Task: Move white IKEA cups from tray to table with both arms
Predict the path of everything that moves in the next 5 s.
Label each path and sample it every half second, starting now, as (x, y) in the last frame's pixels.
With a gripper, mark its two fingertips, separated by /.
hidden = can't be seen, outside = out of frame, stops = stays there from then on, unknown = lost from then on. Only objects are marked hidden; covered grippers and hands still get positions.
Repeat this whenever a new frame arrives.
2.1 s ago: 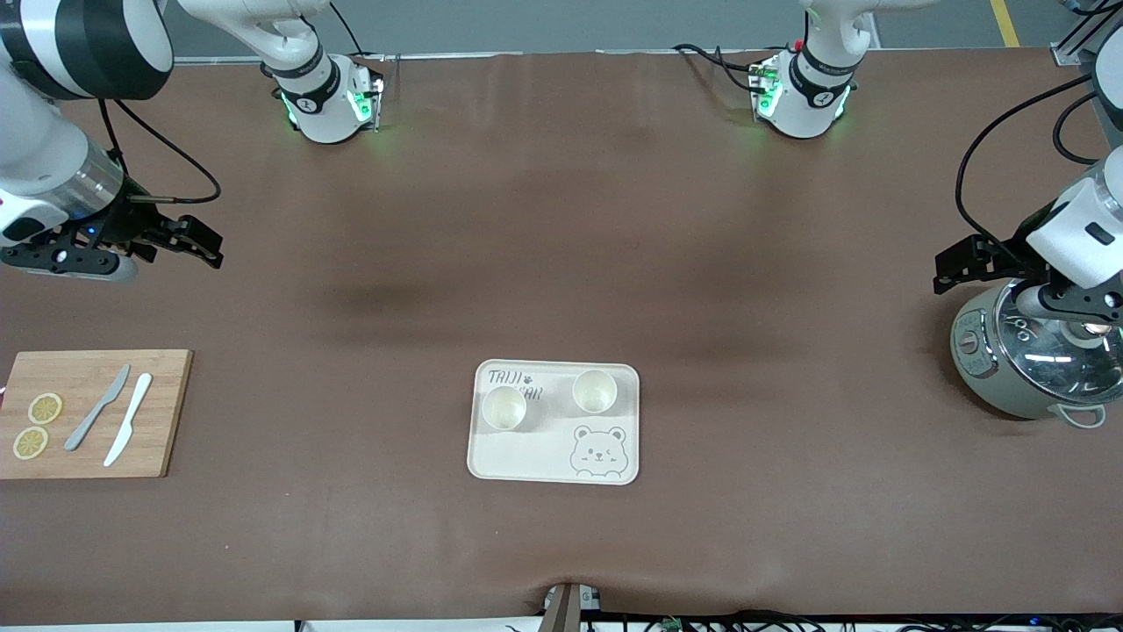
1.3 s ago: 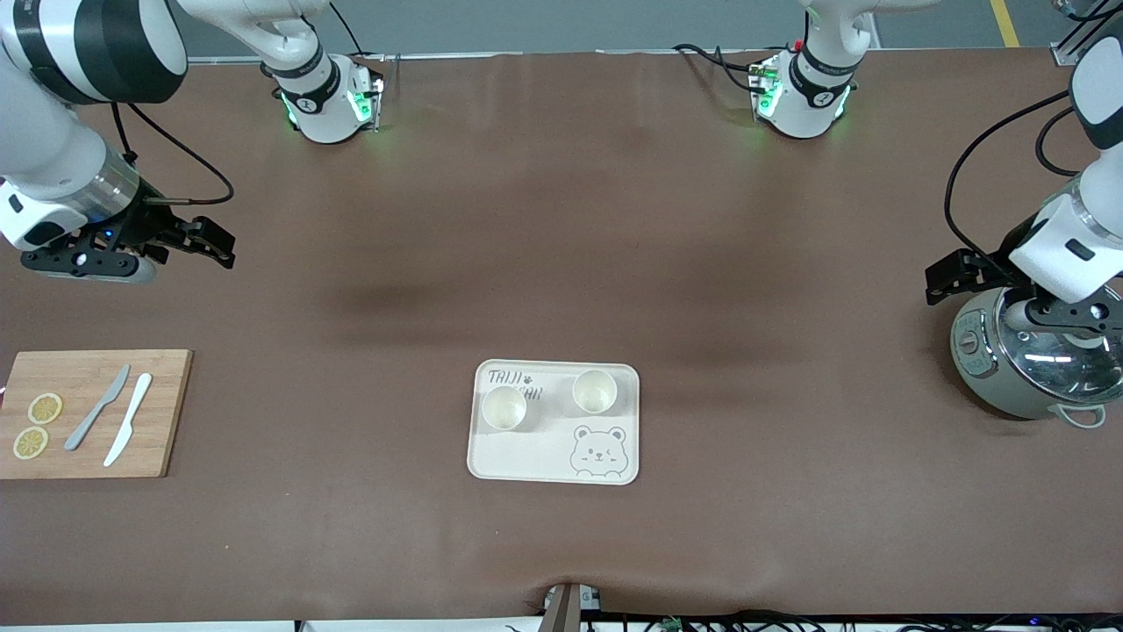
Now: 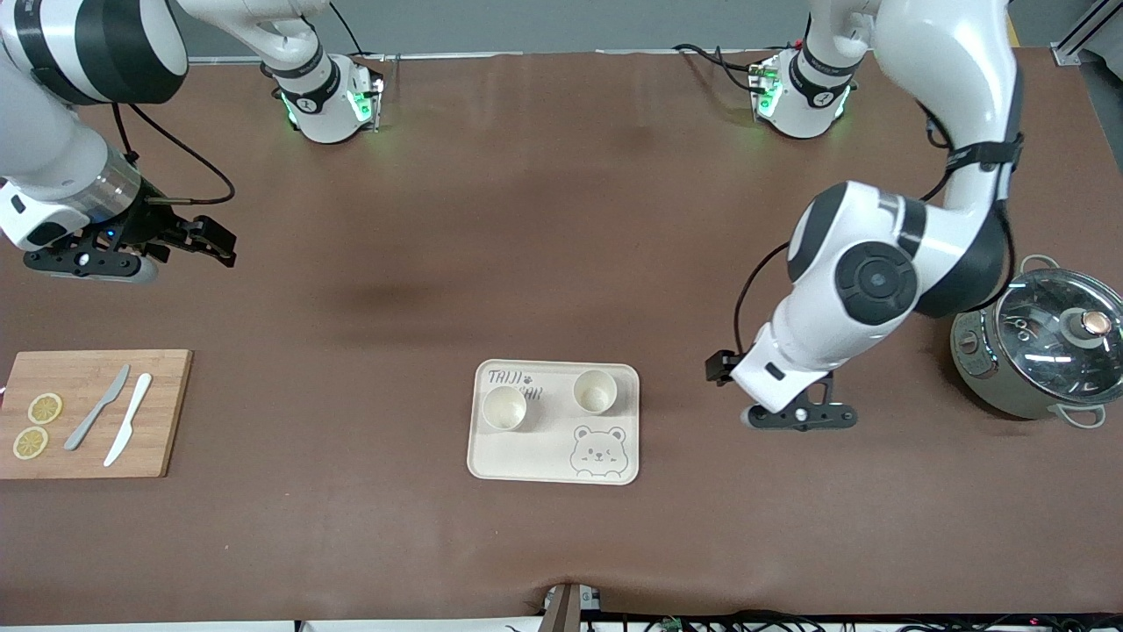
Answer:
robot's left gripper: (720, 380)/(780, 380) (662, 385)/(717, 388) (623, 393)/(676, 397) (603, 397)/(656, 400) (593, 401)/(644, 403) (589, 399)/(638, 401) (589, 394)/(638, 396) (593, 393)/(641, 394) (598, 395)/(634, 396) (609, 394)/(611, 394) (613, 395)/(615, 395)

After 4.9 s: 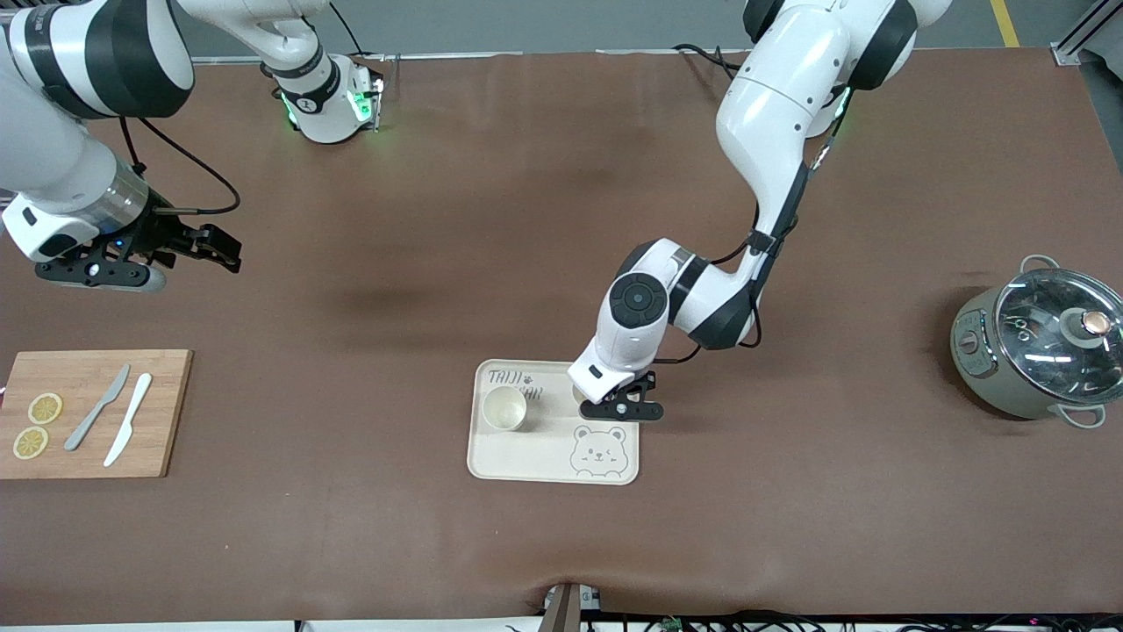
white cup: (593, 388) (617, 379) (675, 352) (712, 329) (749, 312) (770, 303) (787, 291) (799, 282) (809, 279) (823, 278) (830, 284)
robot's left gripper: (610, 395)/(612, 395) (634, 387)/(636, 387) (694, 358)/(696, 359) (729, 335)/(731, 335) (770, 321)/(771, 321) (791, 313)/(792, 313) (810, 301)/(812, 302) (819, 289)/(820, 290) (818, 287)/(819, 287) (841, 287)/(842, 288) (847, 294)/(848, 295)
robot's right gripper: (176, 263)/(236, 267) (181, 269)/(242, 272) (273, 280)/(328, 297) (376, 321)/(422, 348) (434, 346)/(476, 374) (443, 357)/(483, 386) (443, 364)/(482, 394) (449, 373)/(485, 405) (458, 374)/(491, 407) (469, 374)/(501, 407) (472, 375)/(504, 408)

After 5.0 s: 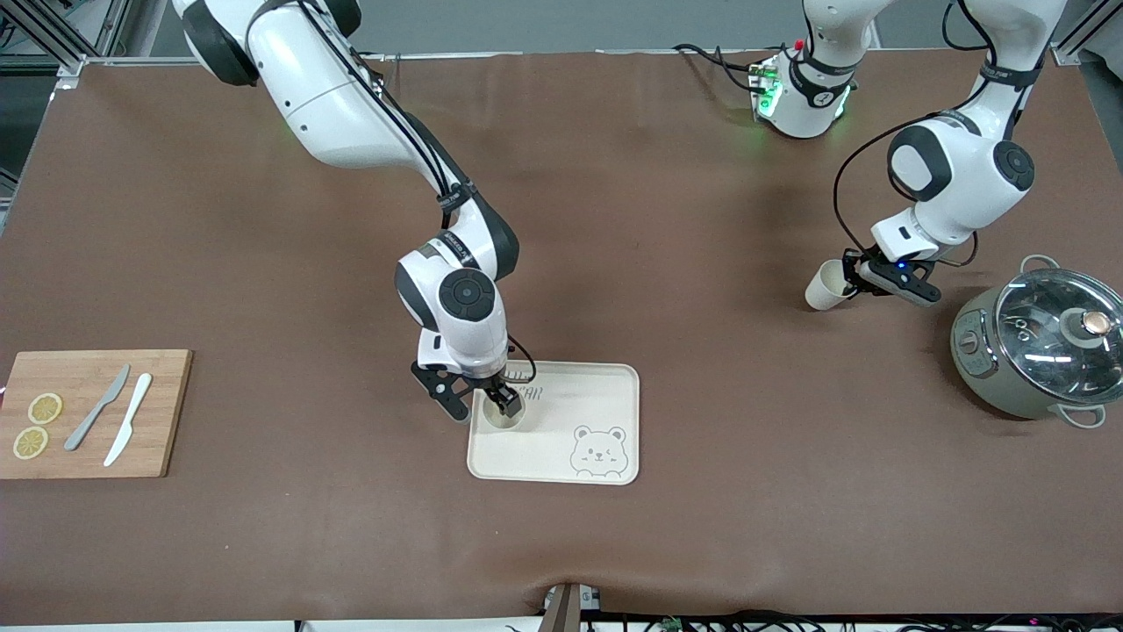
white cup: (504, 407) (504, 407) (502, 407) (500, 407) (481, 392) (406, 353) (297, 320) (230, 316) (221, 327) (242, 344) (258, 357)
robot's left gripper: (847, 295)/(848, 295) (846, 298)/(848, 299) (849, 299)/(851, 300) (850, 300)/(851, 301) (858, 302)/(859, 303) (858, 303)/(860, 304) (857, 305)/(862, 307) (850, 302)/(877, 315) (858, 296)/(897, 313) (865, 298)/(911, 315) (857, 310)/(911, 324)
robot's right gripper: (472, 375)/(504, 408) (482, 388)/(496, 403) (488, 396)/(489, 397) (488, 397)/(489, 398) (478, 384)/(480, 385) (389, 347)/(391, 348) (253, 309)/(256, 309) (187, 312)/(189, 312) (204, 331)/(205, 331) (226, 349)/(227, 349) (242, 363)/(244, 363)

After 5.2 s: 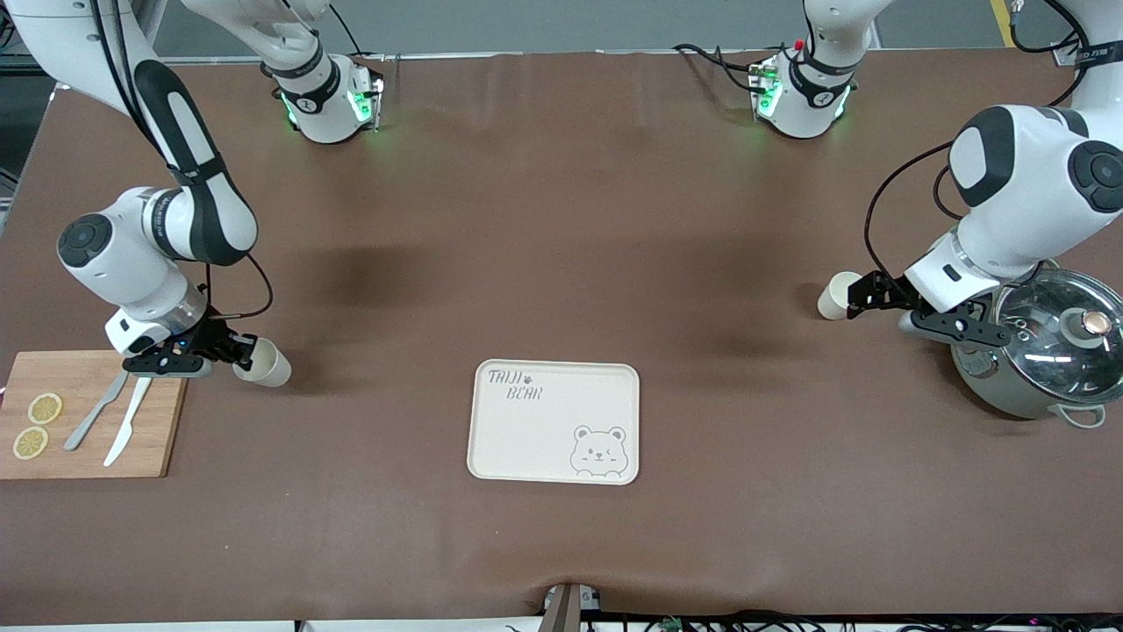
robot's left gripper: (851, 315)/(906, 328) (829, 325)/(884, 335) (808, 326)/(865, 334) (812, 326)/(872, 334) (827, 323)/(889, 331) (843, 319)/(908, 326) (894, 316)/(961, 324) (935, 288)/(1007, 295) (956, 277)/(1031, 282) (945, 275)/(1020, 283) (942, 271)/(1017, 280)
robot's right gripper: (245, 365)/(246, 365) (252, 371)/(254, 371) (255, 373)/(257, 373) (257, 373)/(261, 373) (239, 372)/(274, 372) (218, 364)/(264, 364) (178, 320)/(229, 317) (98, 257)/(161, 251) (85, 254)/(149, 249) stops

